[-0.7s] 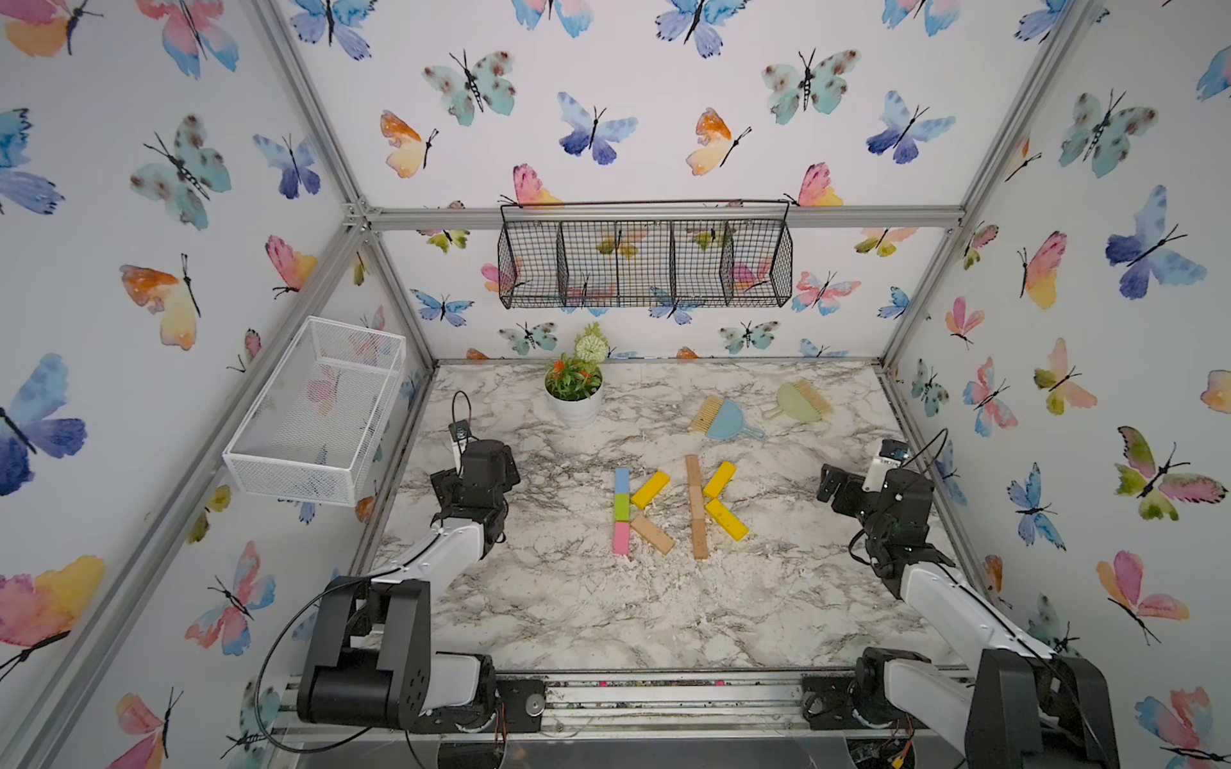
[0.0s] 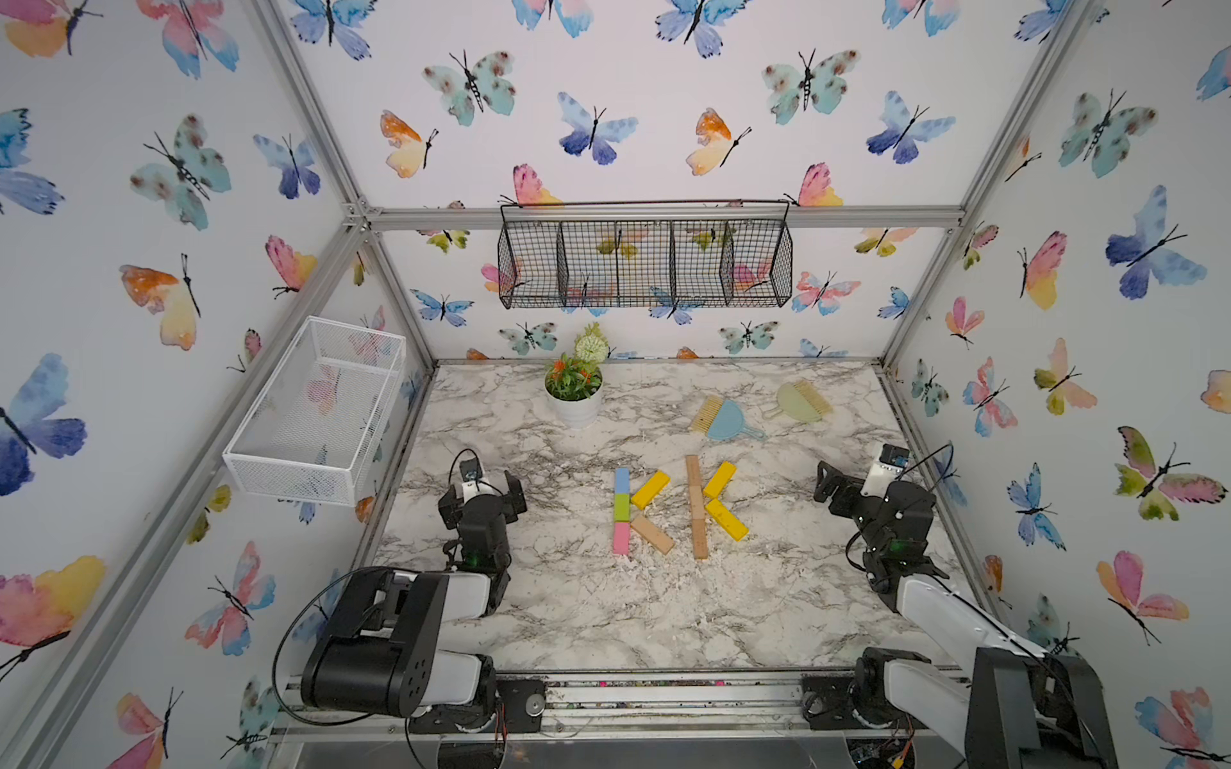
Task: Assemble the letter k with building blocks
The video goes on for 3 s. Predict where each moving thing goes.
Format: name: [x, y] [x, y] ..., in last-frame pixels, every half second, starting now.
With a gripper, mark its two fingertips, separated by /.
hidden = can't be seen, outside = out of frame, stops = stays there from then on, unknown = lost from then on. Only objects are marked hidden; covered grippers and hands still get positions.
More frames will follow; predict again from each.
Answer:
robot's right gripper: [824, 463]/[869, 473] [848, 465]/[897, 479] [830, 477]/[877, 486] [800, 459]/[847, 457] stops

